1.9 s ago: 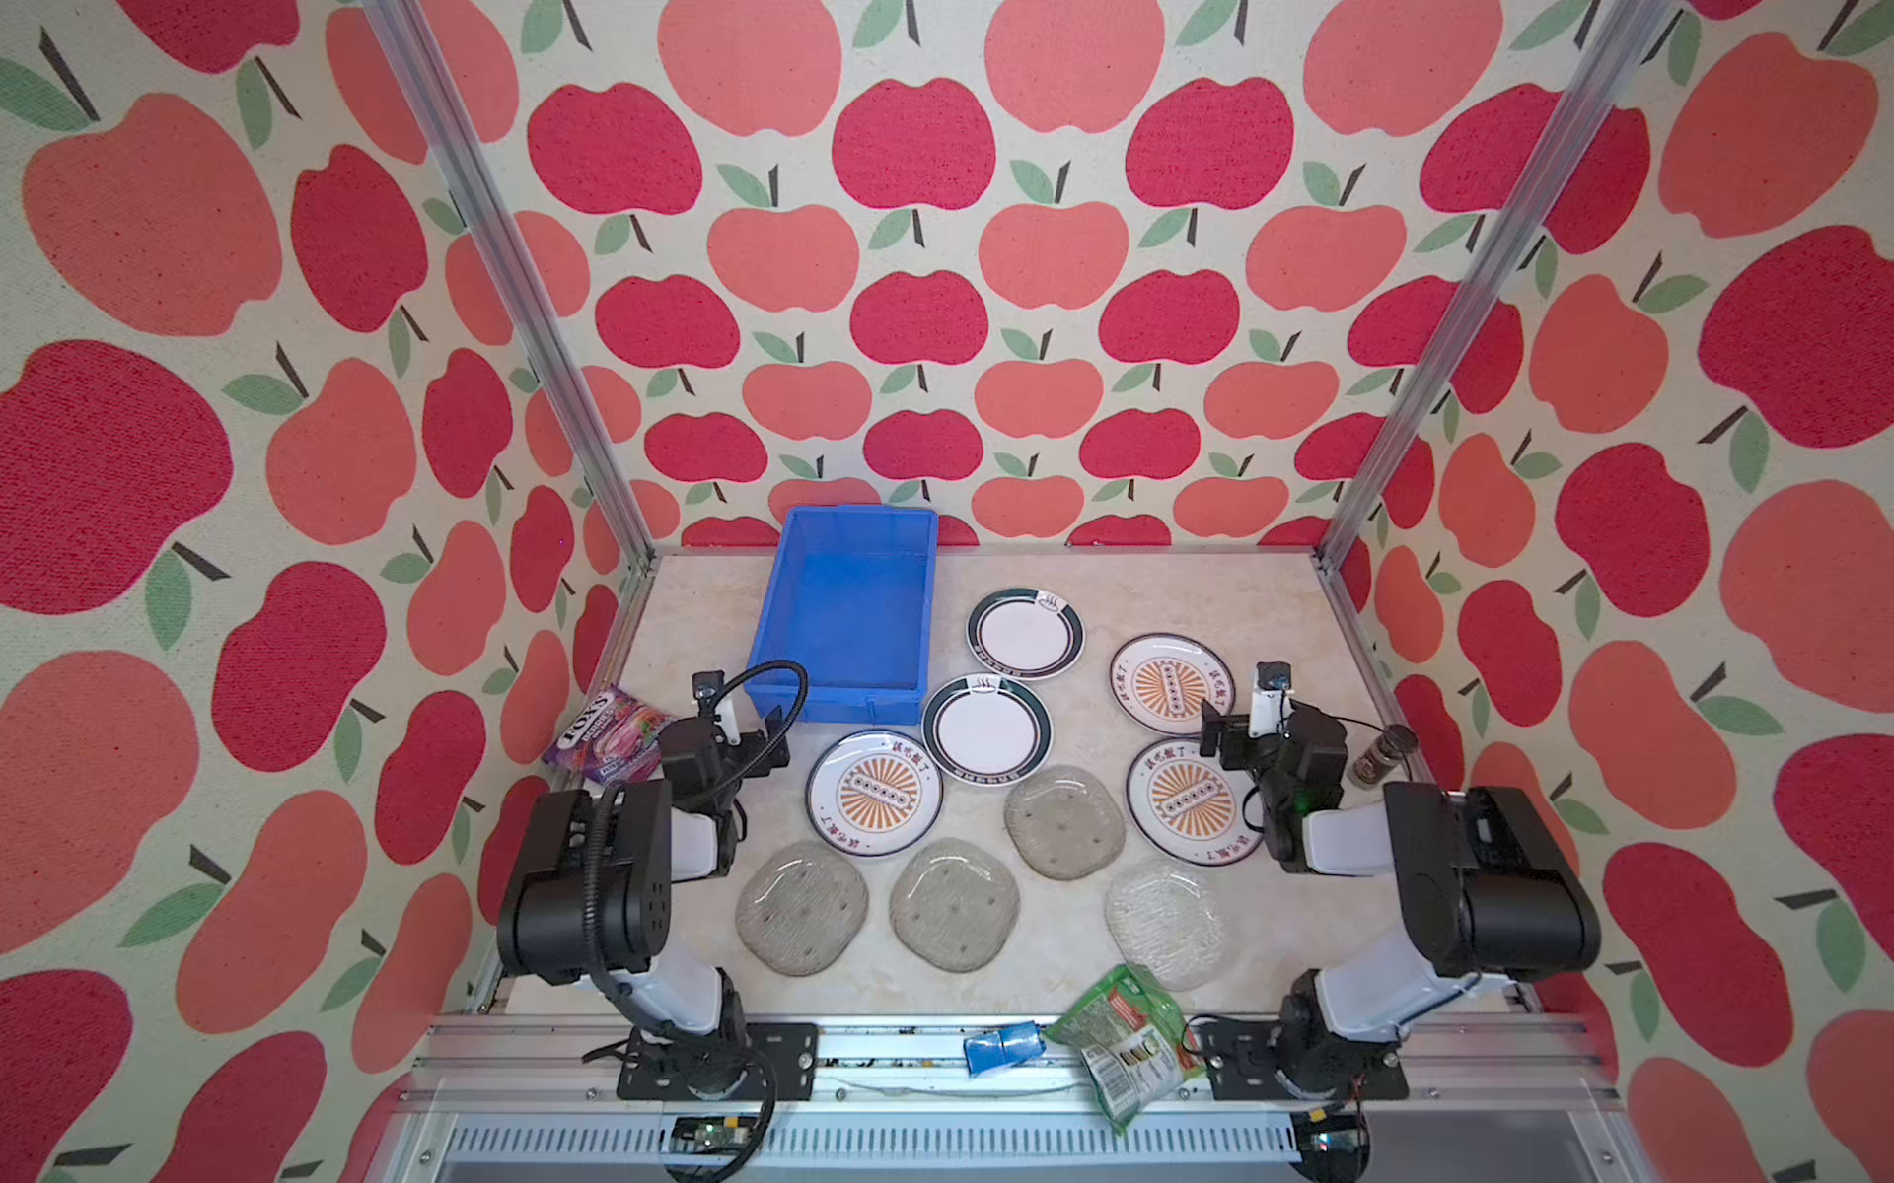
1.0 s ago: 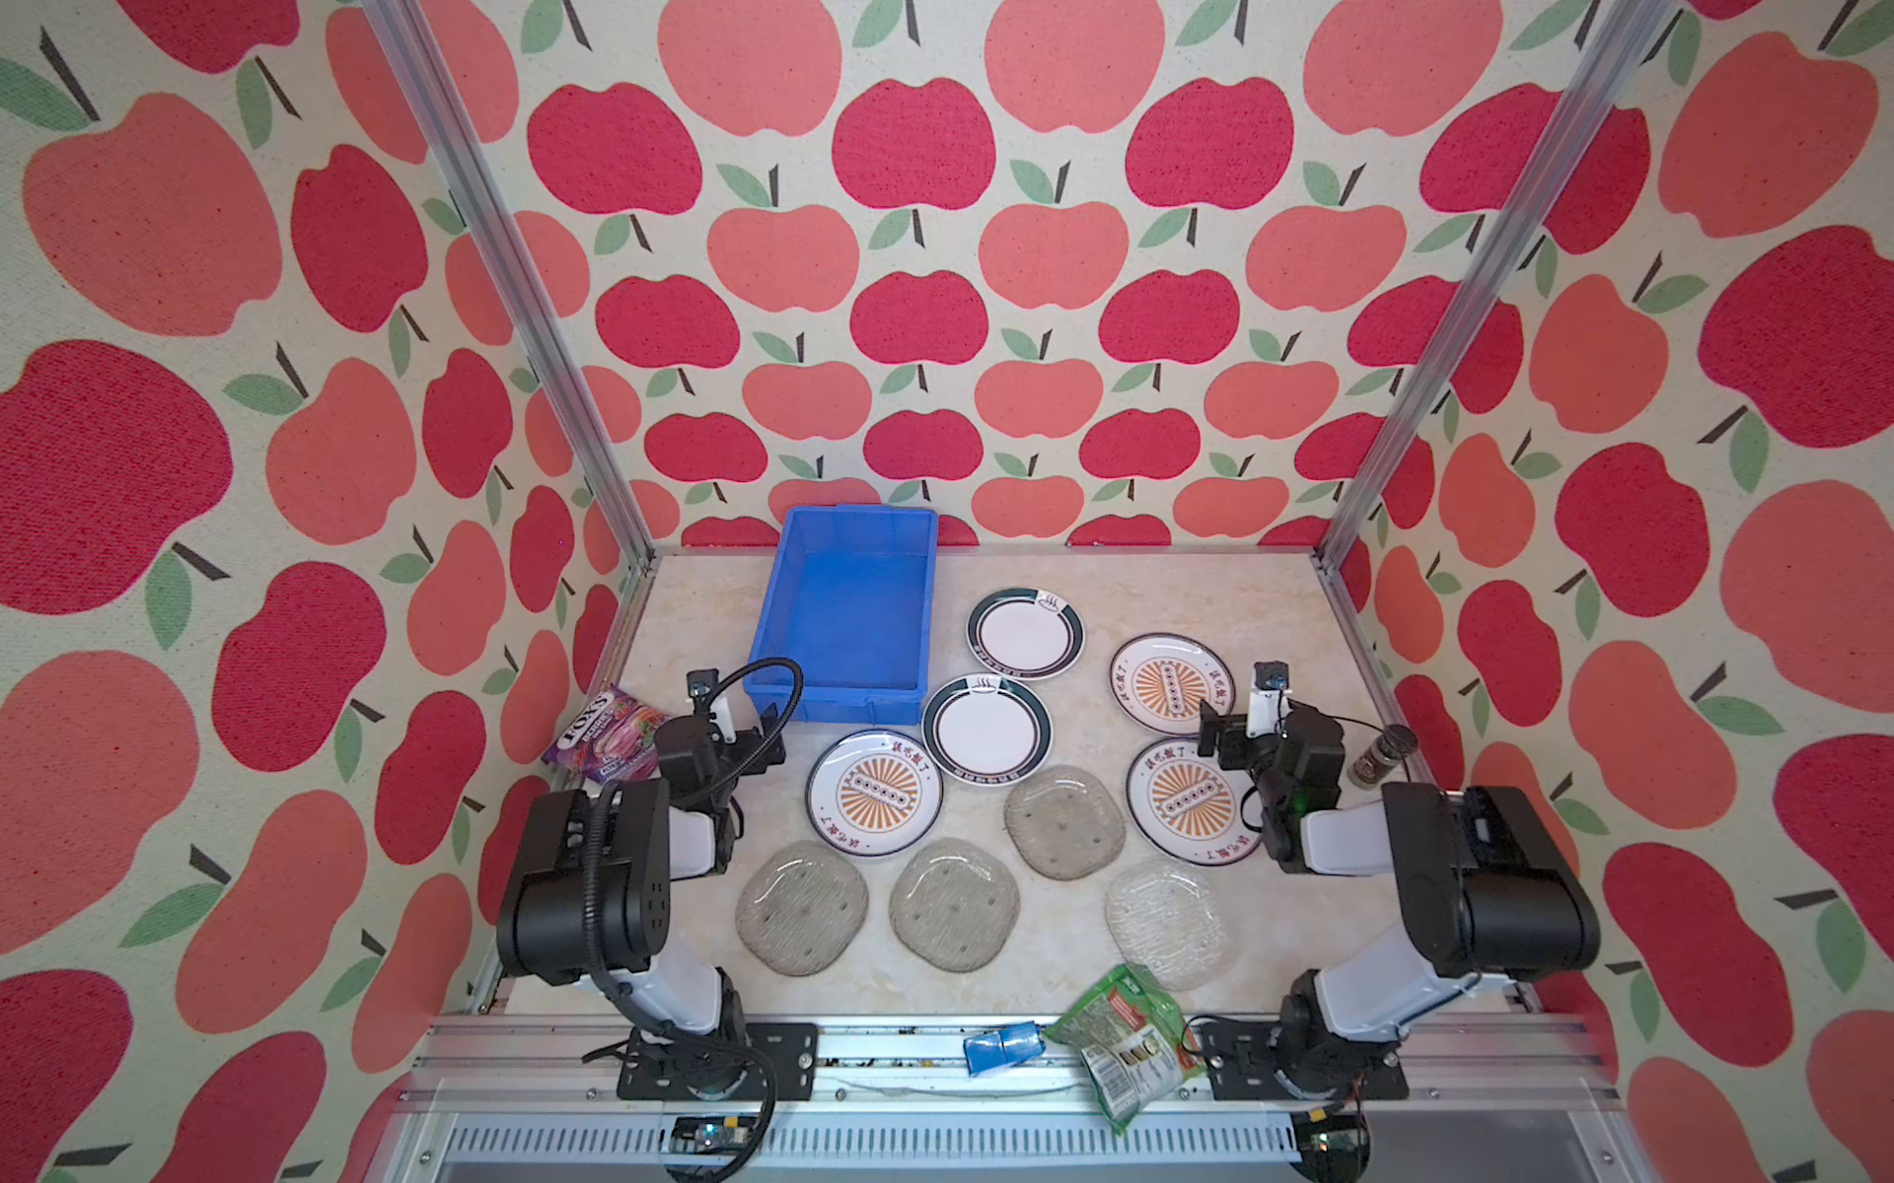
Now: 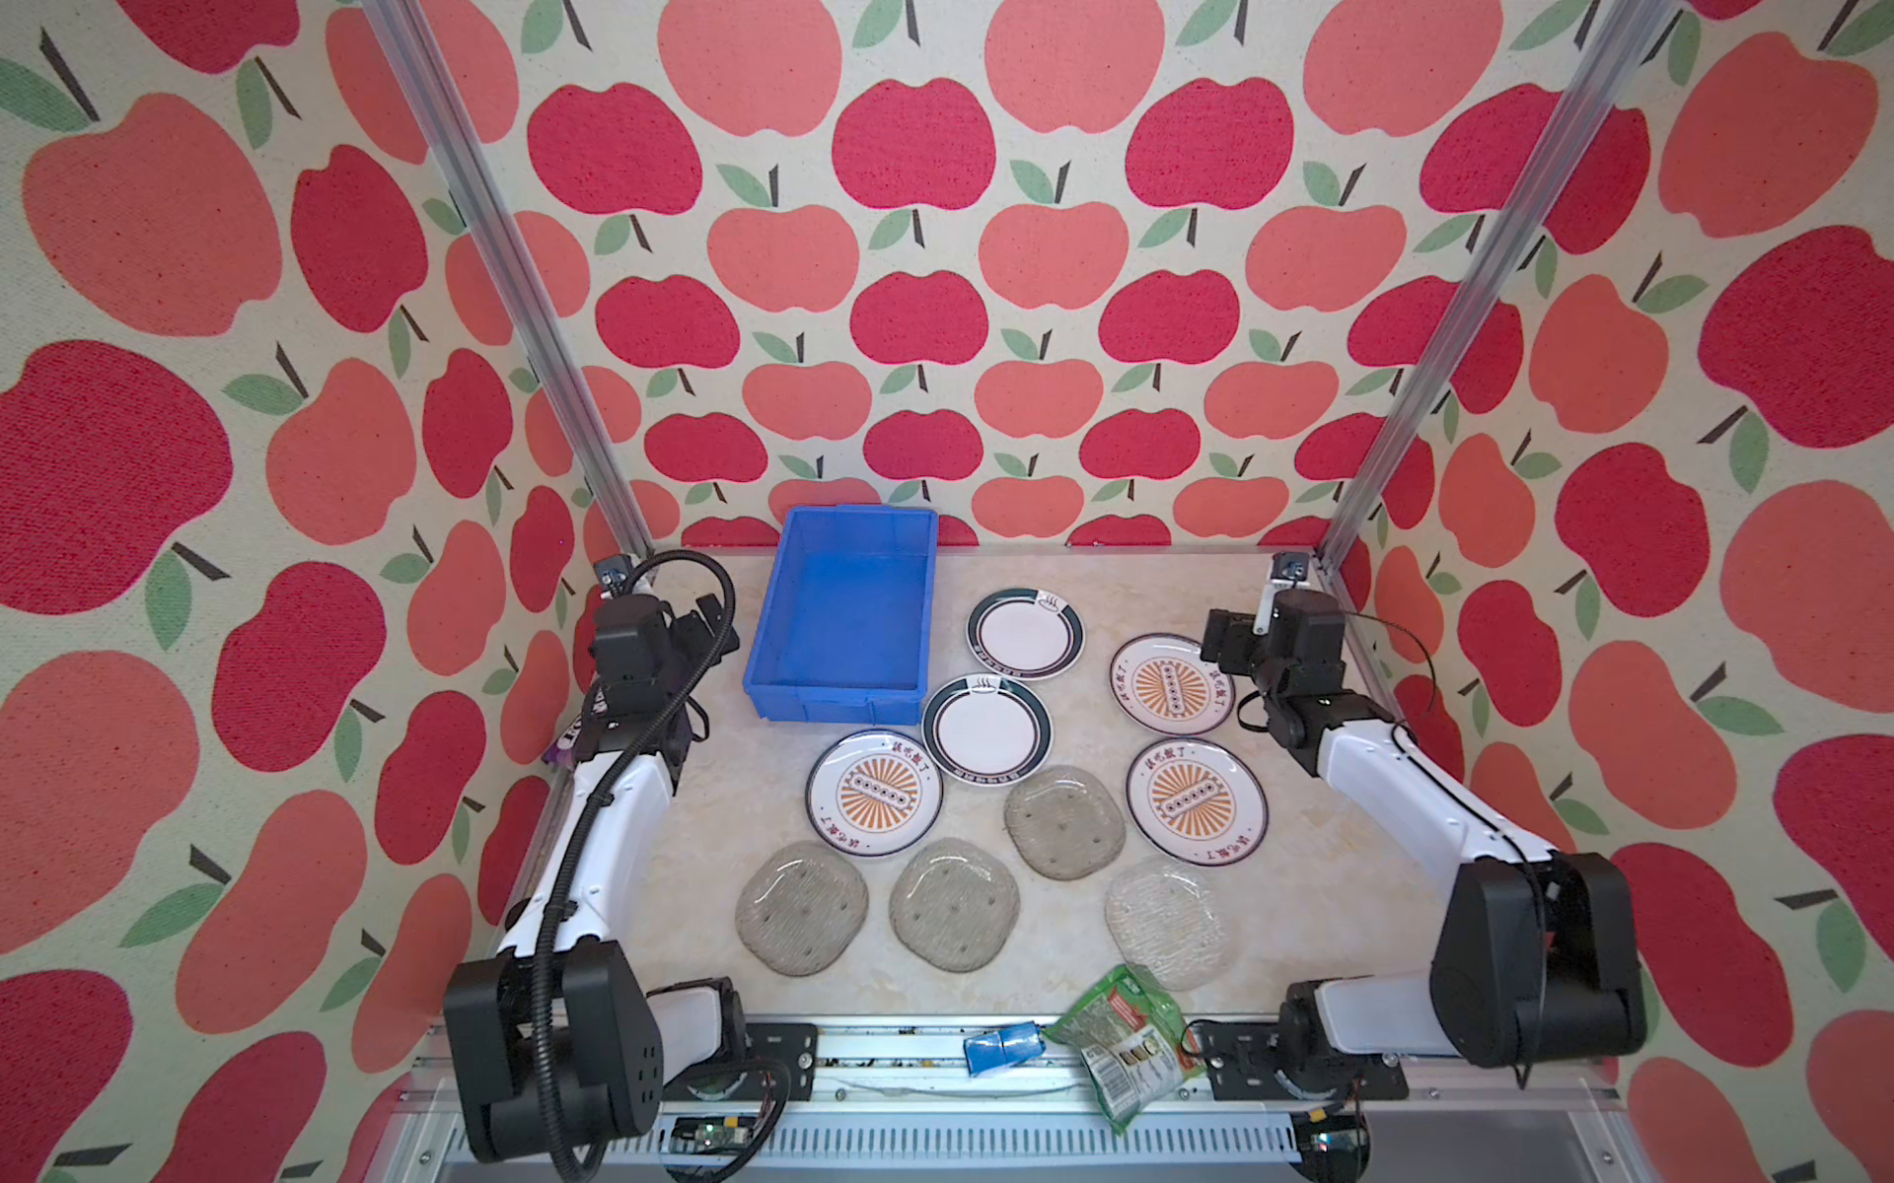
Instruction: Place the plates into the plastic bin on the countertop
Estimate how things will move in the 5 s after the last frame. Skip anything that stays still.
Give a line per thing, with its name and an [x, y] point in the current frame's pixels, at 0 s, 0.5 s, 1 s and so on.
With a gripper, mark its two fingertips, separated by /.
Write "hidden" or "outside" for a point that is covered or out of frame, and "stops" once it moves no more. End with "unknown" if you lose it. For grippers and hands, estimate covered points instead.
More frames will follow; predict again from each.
white plate with dark rim: [1024, 630] [1024, 630] [1024, 630] [1024, 630] [1022, 630] [1020, 629] [1017, 626] [1007, 603] [975, 526] [924, 506] [888, 521]
left gripper: [710, 594]/[734, 630] [789, 591]/[803, 623] [811, 585]/[826, 615] [819, 583]/[831, 609] [814, 583]/[828, 609] [810, 583]/[825, 609] [807, 583]/[822, 609] [798, 585]/[813, 611] [772, 593]/[786, 620] stops
right gripper: [1210, 612]/[1202, 651] [1094, 620]/[1085, 643] [1077, 645]/[1071, 666] [1077, 650]/[1068, 671] [1067, 647]/[1060, 665] [1061, 646]/[1056, 661] [1060, 647]/[1056, 659] [1053, 624]/[1050, 636] [1026, 547]/[1025, 559] [975, 520]/[975, 532] [938, 529]/[938, 541]

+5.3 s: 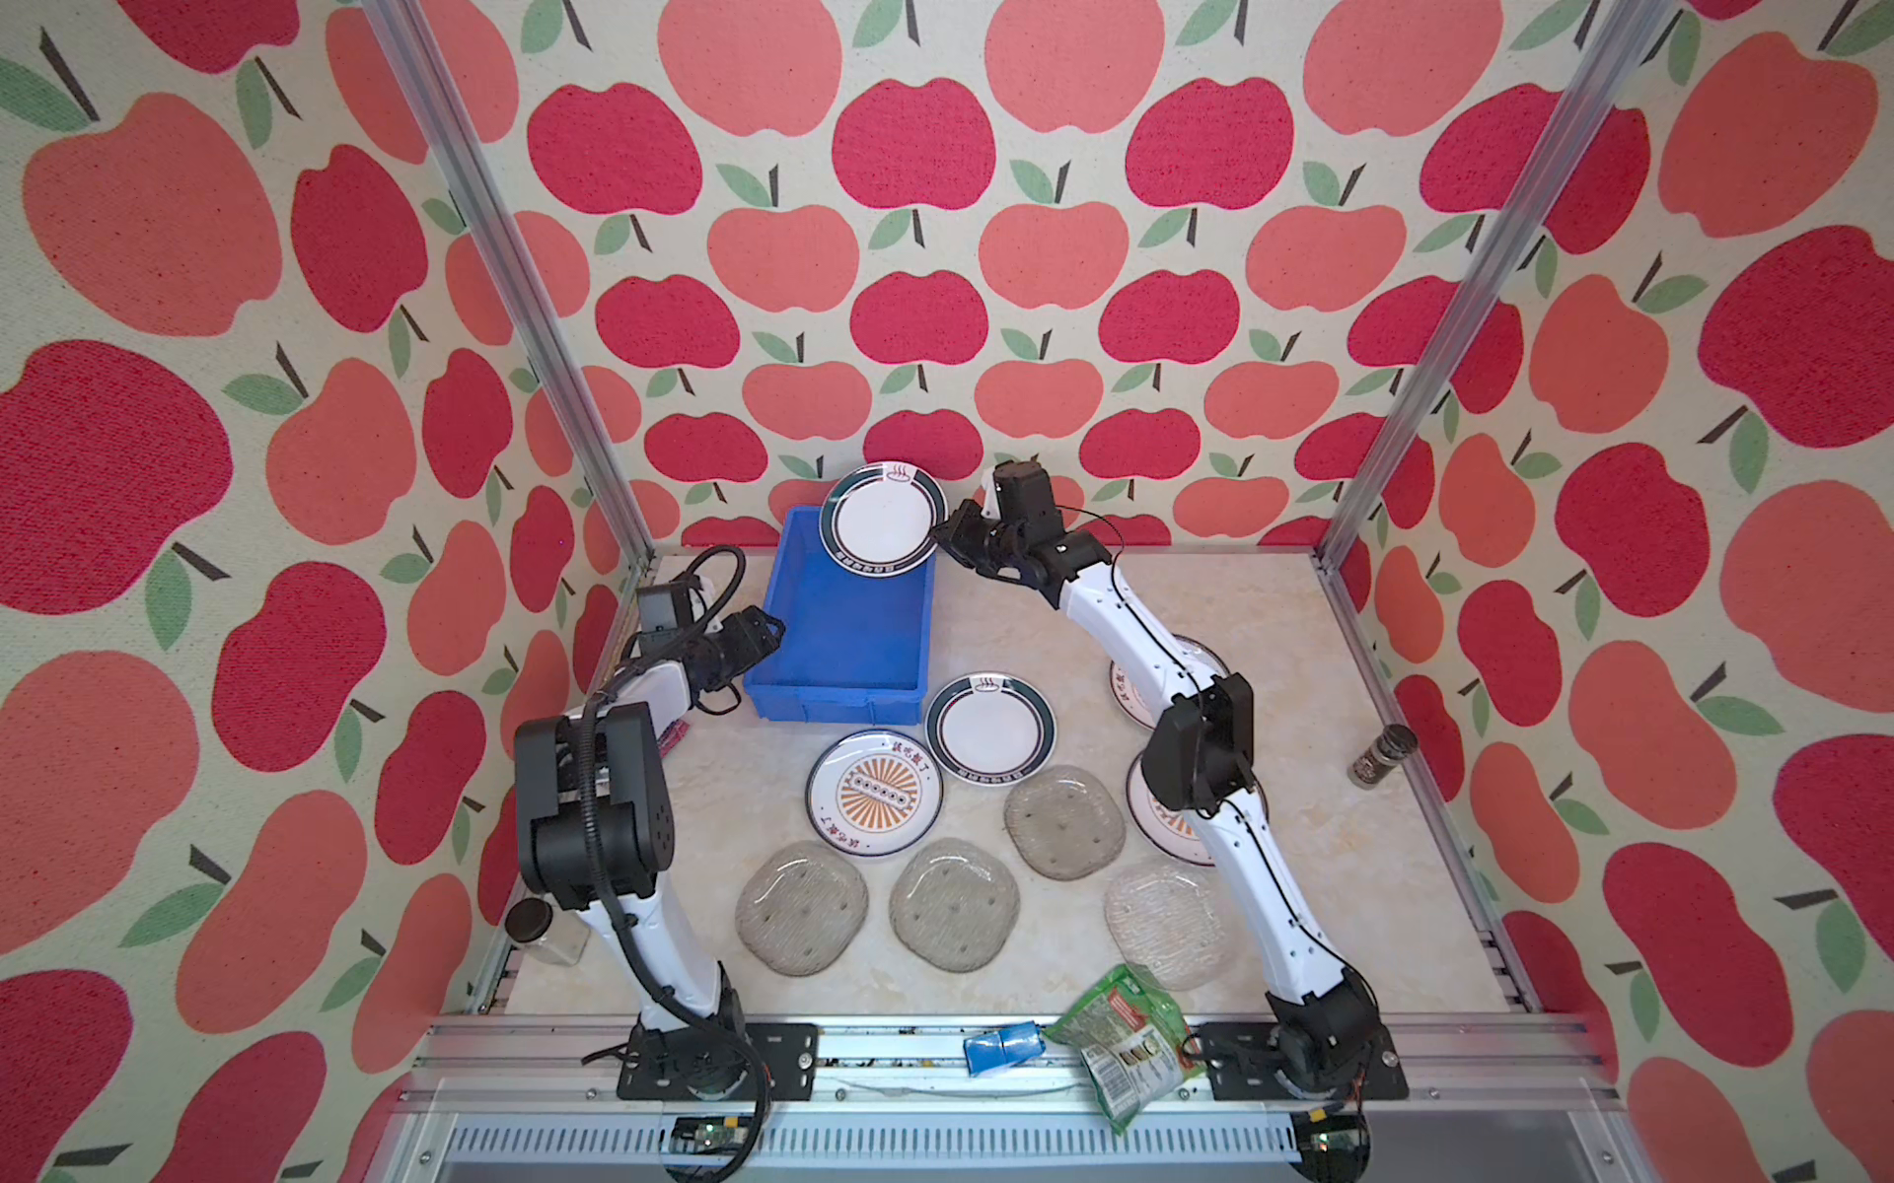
blue plastic bin: [846, 612] [846, 612] [846, 612] [846, 615] [846, 615] [846, 615] [846, 615] [846, 616] [848, 619] [875, 631] [866, 646]
white plate with dark rim: [882, 518] [862, 588] [862, 625] [841, 645] [845, 654] [840, 662] [840, 662] [840, 662] [841, 663] [848, 673] [831, 677]
white plate with dark rim: [988, 728] [988, 728] [988, 728] [988, 728] [988, 728] [988, 728] [988, 728] [988, 728] [989, 728] [994, 730] [1030, 754]
orange sunburst plate: [873, 793] [873, 793] [873, 793] [873, 793] [873, 793] [873, 793] [873, 793] [873, 793] [872, 795] [855, 832] [819, 888]
smoky glass plate: [802, 908] [802, 908] [802, 908] [802, 908] [802, 908] [802, 908] [802, 908] [802, 908] [800, 910] [776, 942] [685, 949]
smoky glass plate: [1065, 822] [1065, 822] [1065, 822] [1065, 822] [1065, 822] [1065, 822] [1065, 822] [1065, 822] [1065, 822] [1065, 822] [1094, 863]
clear glass plate: [1169, 923] [1169, 923] [1169, 923] [1169, 923] [1169, 923] [1169, 923] [1169, 923] [1169, 923] [1169, 923] [1169, 923] [1207, 946]
left gripper: [769, 609]/[784, 633] [769, 609]/[787, 633] [770, 609]/[787, 633] [773, 606]/[787, 633] [775, 606]/[790, 633] [775, 607]/[790, 633] [776, 609]/[790, 639] [784, 623]/[796, 658] [789, 656]/[800, 683] [772, 654]/[770, 681] [739, 613]/[738, 637]
right gripper: [932, 526]/[932, 538] [914, 583]/[914, 594] [913, 605]/[913, 617] [891, 624]/[891, 636] [891, 619]/[893, 637] [891, 614]/[891, 638] [912, 578]/[909, 602] [941, 542]/[937, 562] [954, 556]/[948, 577] [963, 559]/[957, 577] [967, 564]/[961, 584]

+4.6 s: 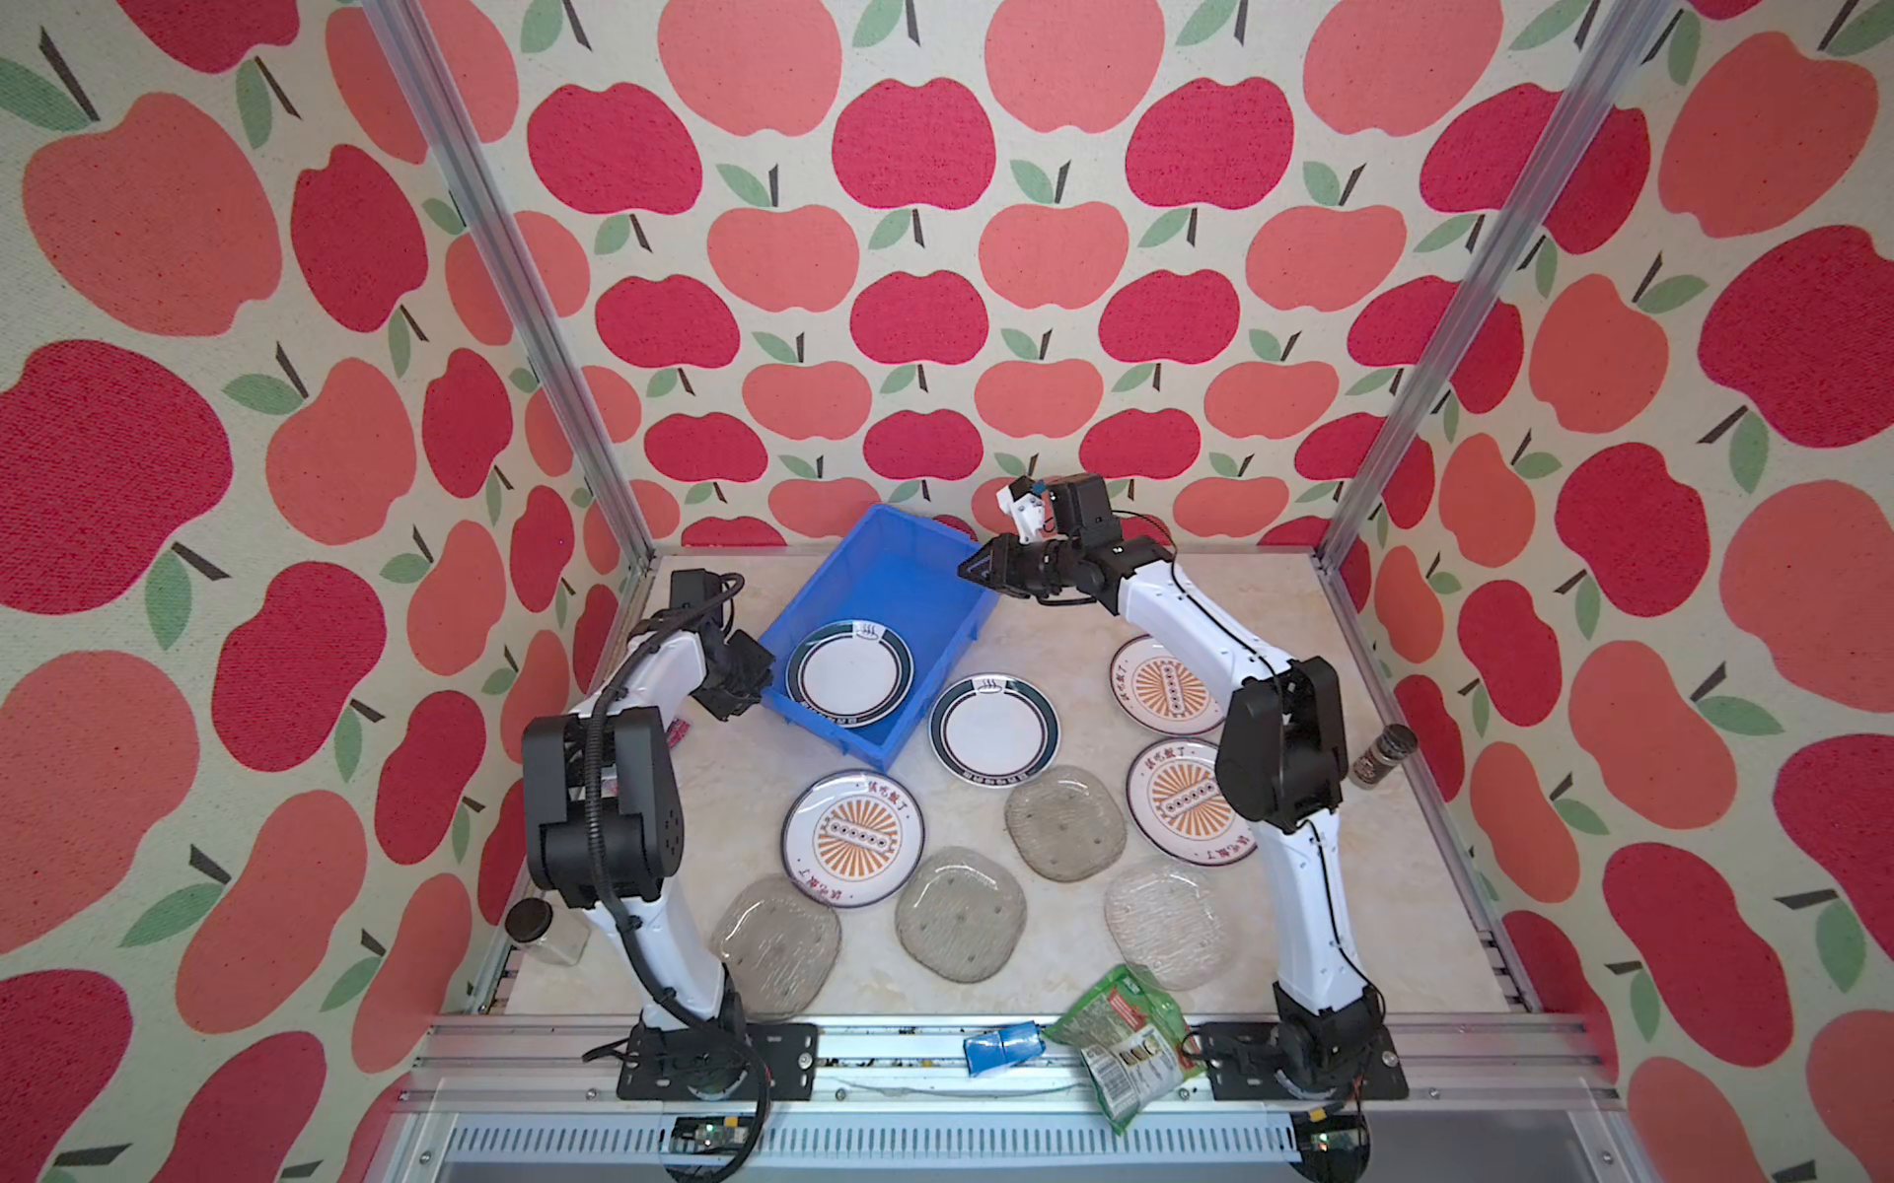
white plate with dark rim: [994, 731] [1036, 757] stops
orange sunburst plate: [852, 837] [814, 896] stops
smoky glass plate: [772, 946] [672, 949] stops
smoky glass plate: [1065, 822] [1098, 870] stops
clear glass plate: [1169, 923] [1213, 949] stops
left gripper: [769, 654]/[767, 680] [734, 606]/[734, 630] [751, 581]/[759, 607] [761, 573]/[775, 601] [783, 611]/[794, 641] [796, 655]/[803, 685] [798, 673]/[803, 704] [796, 668]/[801, 702] [790, 664]/[794, 696] [772, 627]/[779, 663] [816, 603]/[827, 647]
right gripper: [965, 559]/[959, 577] [968, 565]/[962, 586] [999, 580]/[993, 600] [1017, 571]/[1011, 592] [1012, 564]/[1006, 584] [1012, 574]/[1005, 596] [1008, 578]/[1000, 602] [985, 593]/[979, 615] [980, 624]/[972, 645] [1002, 600]/[996, 623] [1002, 688]/[1003, 712]

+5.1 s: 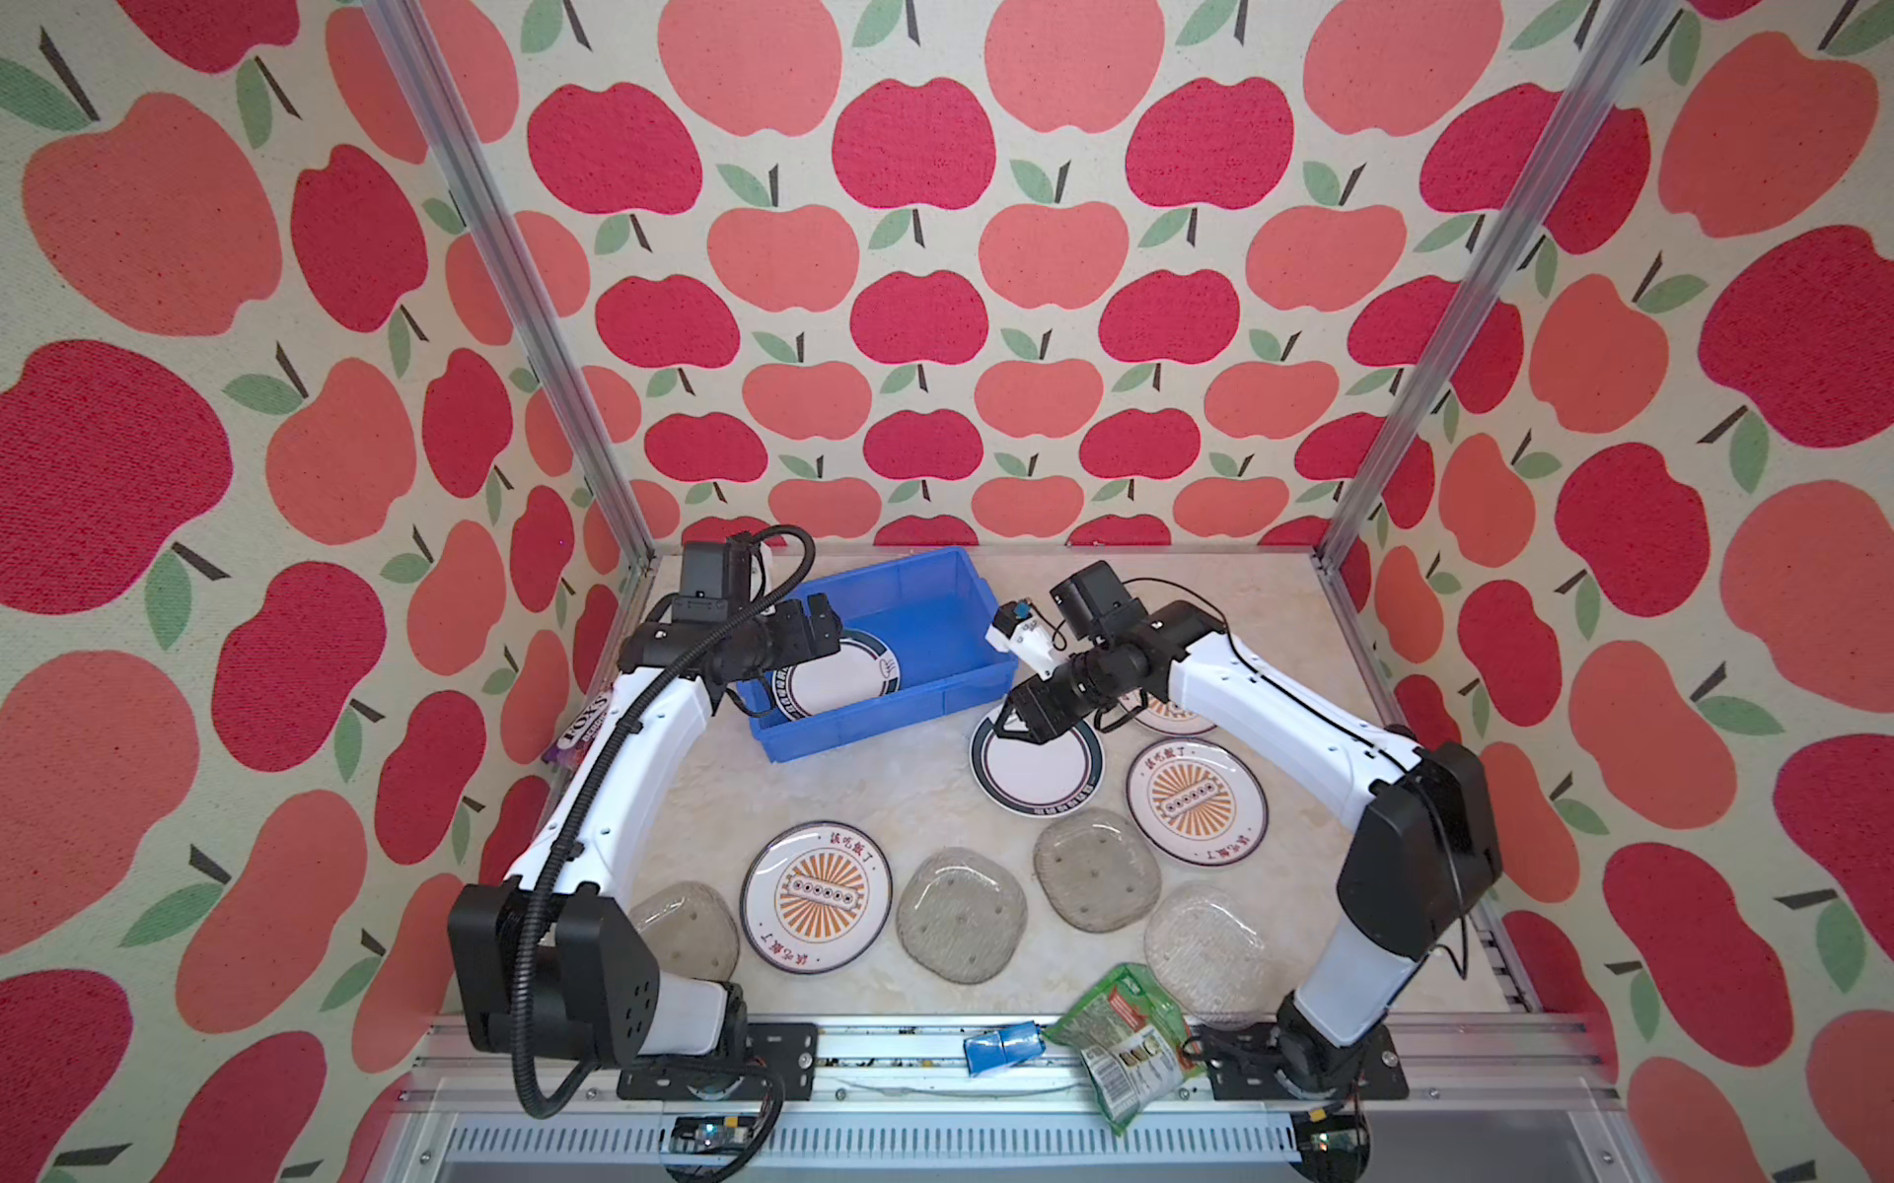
smoky glass plate: [959, 914] [959, 914] [959, 914] [959, 914] [959, 914] [953, 896] [914, 656] [932, 591] [925, 611] [929, 631] [930, 641]
right gripper: [1000, 713]/[1003, 736] [983, 834]/[988, 852] [984, 843]/[989, 859] [985, 852]/[990, 866] [985, 861]/[991, 872] [985, 846]/[991, 858] [959, 626]/[965, 638] [976, 574]/[980, 586] [956, 594]/[959, 606] [955, 603]/[961, 620] [957, 604]/[966, 627]

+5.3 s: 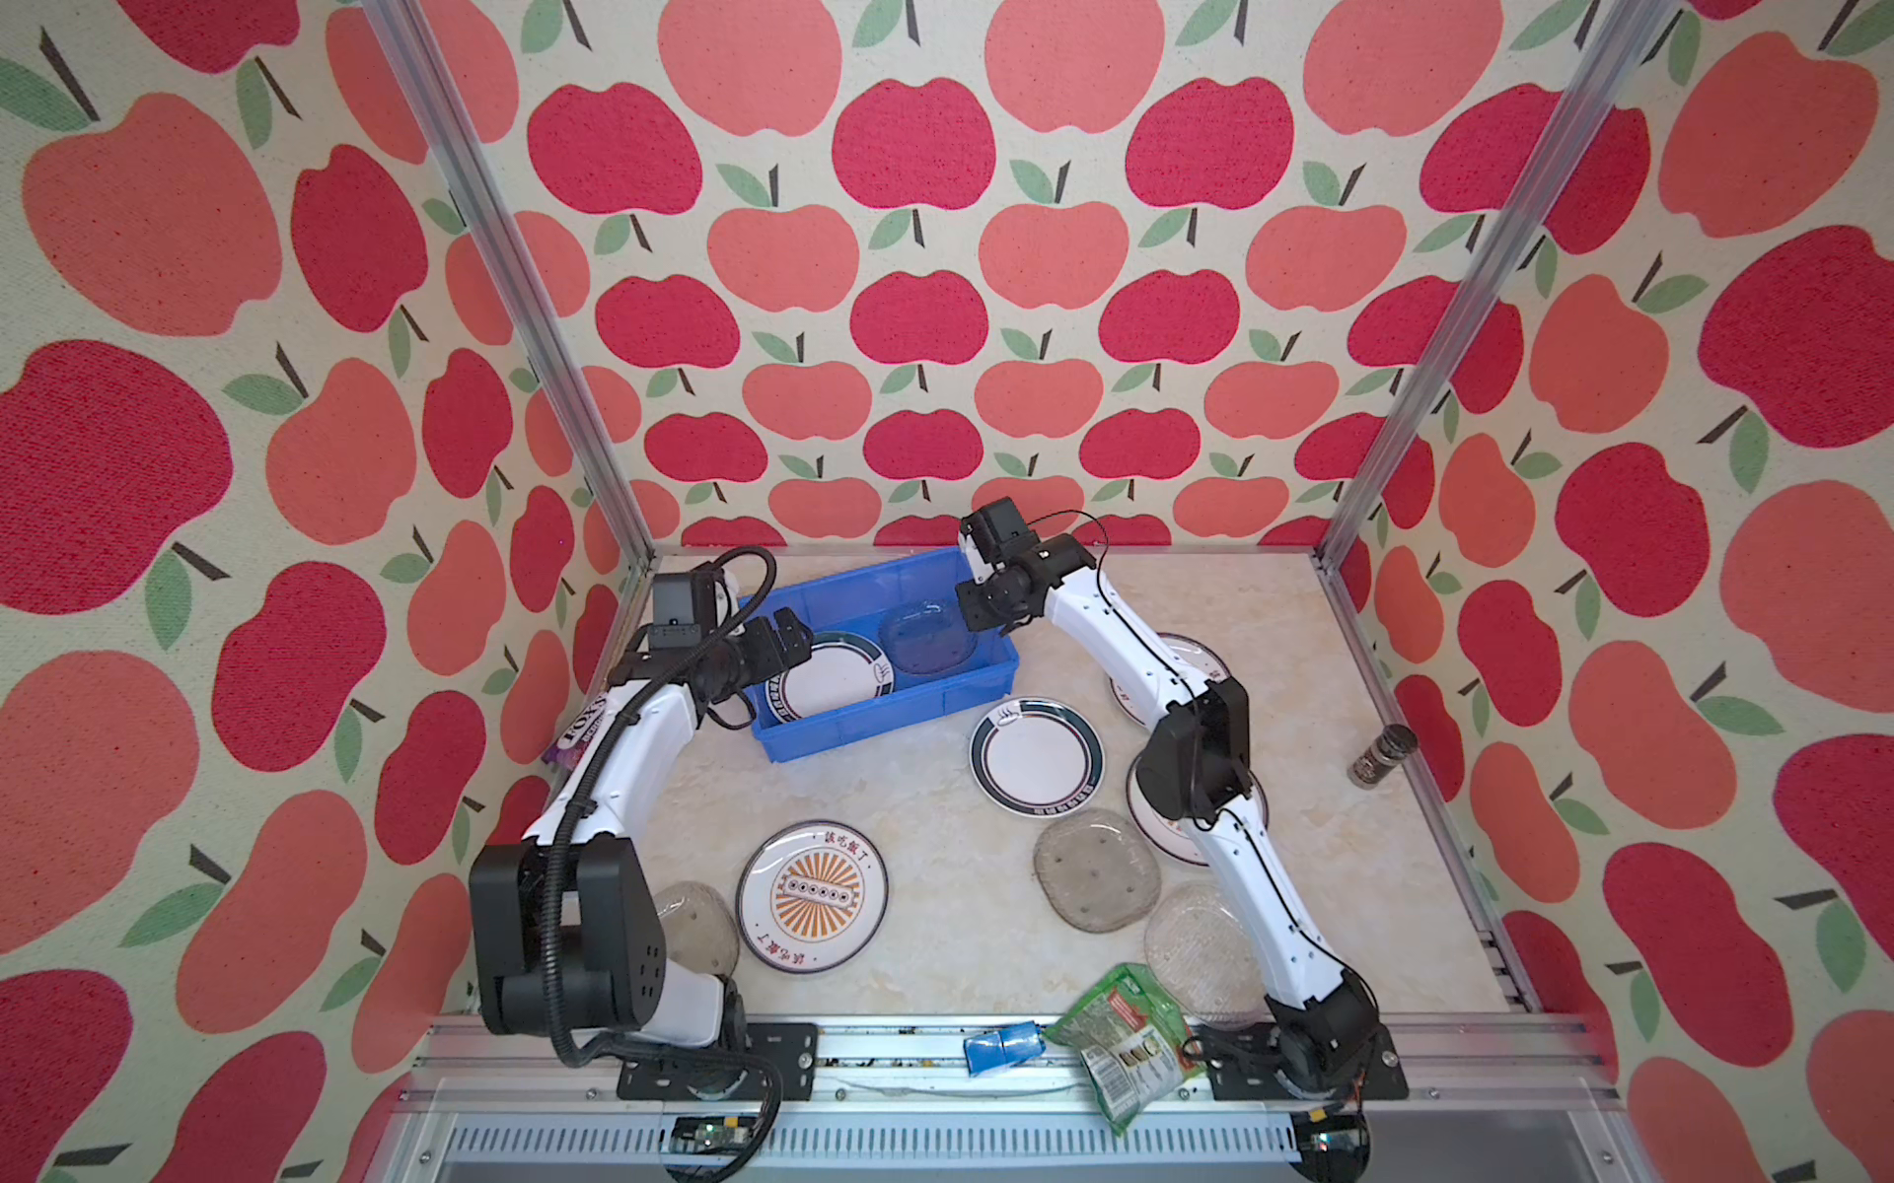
white plate with dark rim: [1036, 757] [1036, 757] [1036, 757] [1036, 757] [1035, 757] [1028, 757] [1024, 757] [1027, 744] [1022, 705] [974, 620] [869, 608]
left gripper: [796, 612]/[811, 648] [899, 665]/[908, 706] [970, 701]/[977, 741] [987, 707]/[996, 745] [993, 706]/[1005, 741] [1002, 704]/[1013, 737] [1006, 704]/[1018, 736] [1009, 689]/[1021, 722] [968, 648]/[979, 681] [823, 587]/[833, 619] [770, 619]/[785, 650]
right gripper: [959, 600]/[968, 627] [1012, 609]/[1014, 634] [1056, 657]/[1051, 679] [1087, 695]/[1081, 716] [1090, 710]/[1084, 731] [1079, 727]/[1073, 745] [1074, 733]/[1071, 745] [1077, 720]/[1074, 732] [1075, 681]/[1073, 693] [1026, 597]/[1026, 609] [914, 584]/[914, 595]

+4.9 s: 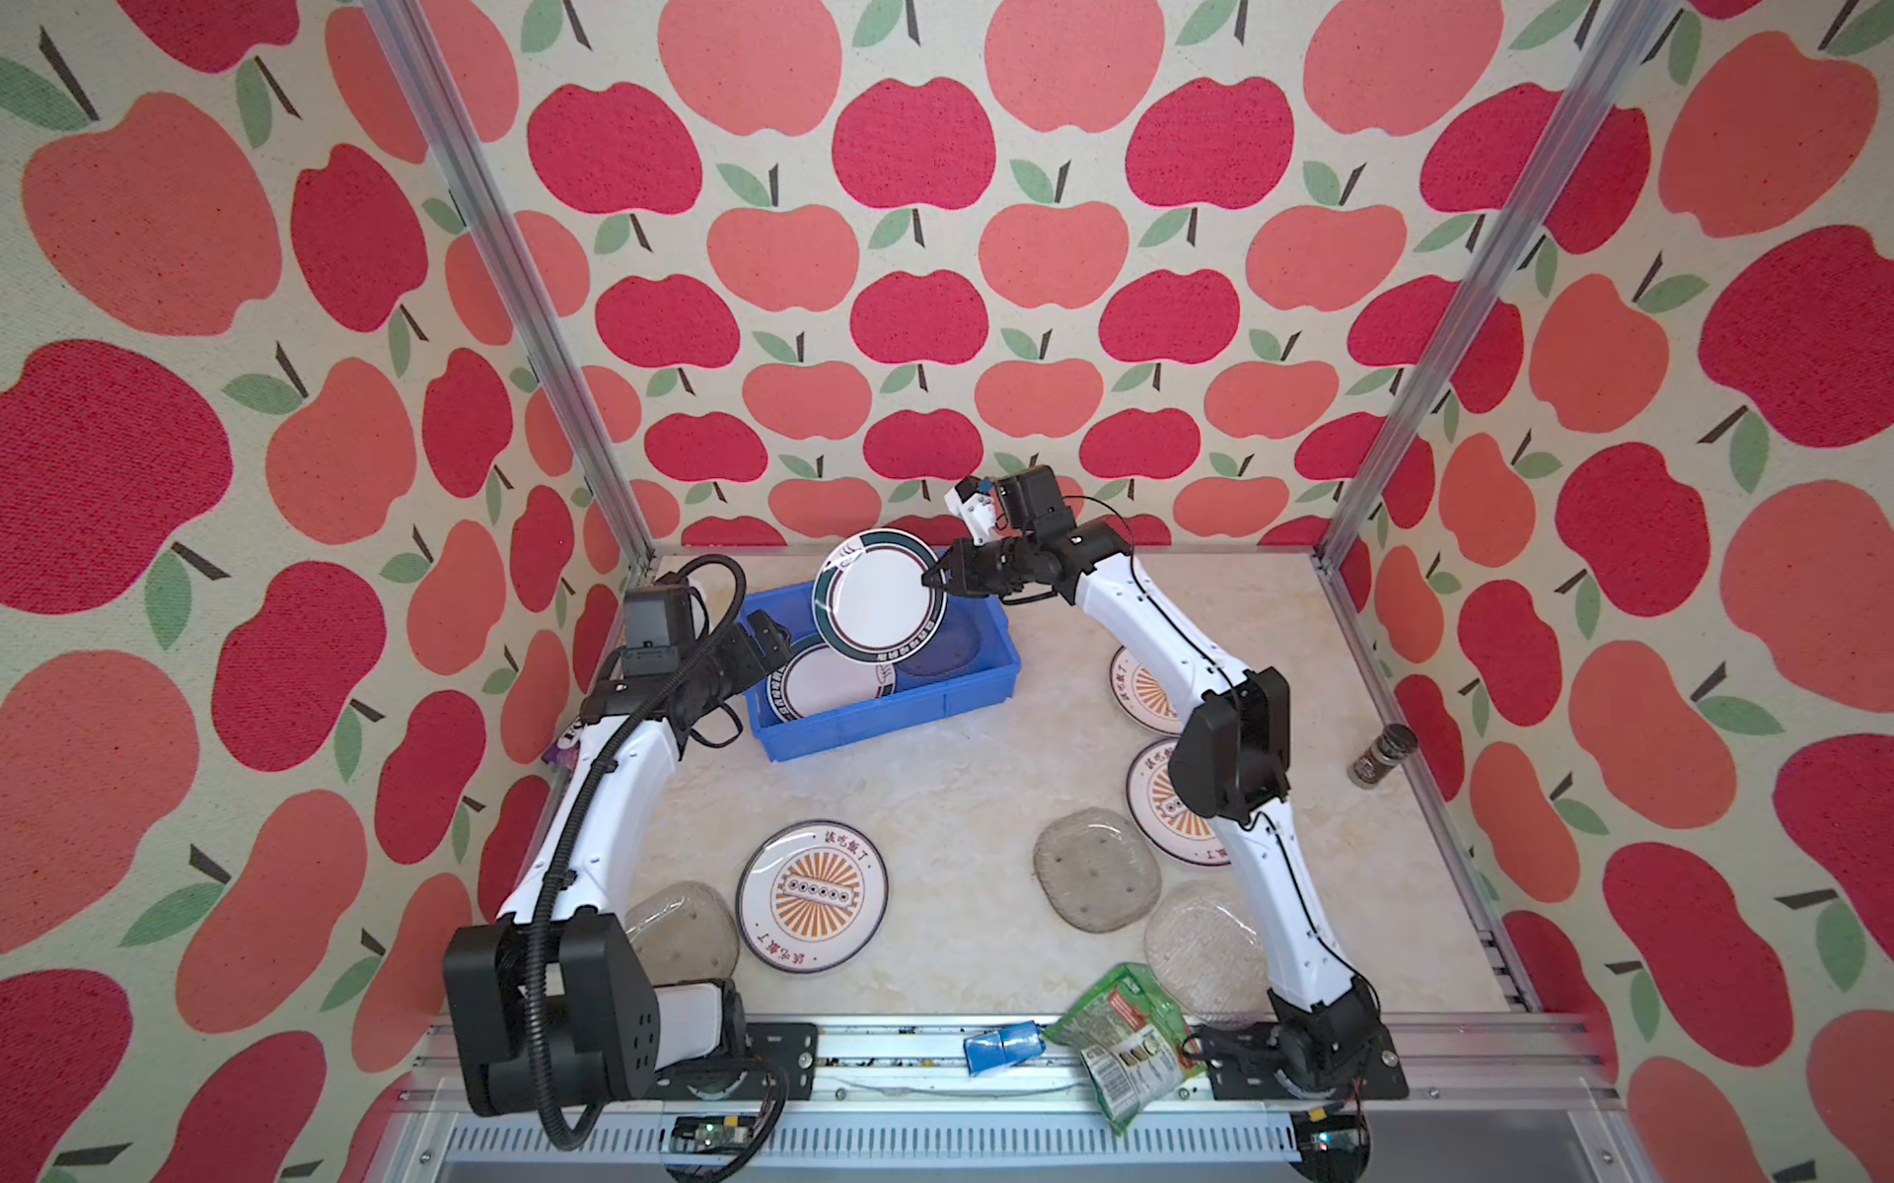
white plate with dark rim: [882, 594] [837, 643] [830, 656] [831, 662] stops
left gripper: [775, 615]/[790, 645] [761, 633]/[775, 665] [761, 642]/[775, 674] [762, 642]/[777, 674] [767, 642]/[782, 674] [771, 642]/[786, 674] [891, 654]/[894, 696] [1016, 720]/[1010, 758] [1056, 755]/[1048, 789] [1064, 801]/[1050, 822] [1062, 813]/[1048, 831]
right gripper: [926, 571]/[926, 583] [882, 620]/[882, 632] [872, 635]/[872, 647] [871, 632]/[871, 647] [873, 631]/[872, 653] [876, 630]/[873, 658] [933, 566]/[930, 591] [1080, 596]/[1076, 620] [1116, 661]/[1111, 685] [1118, 667]/[1115, 691] [1127, 674]/[1125, 698]

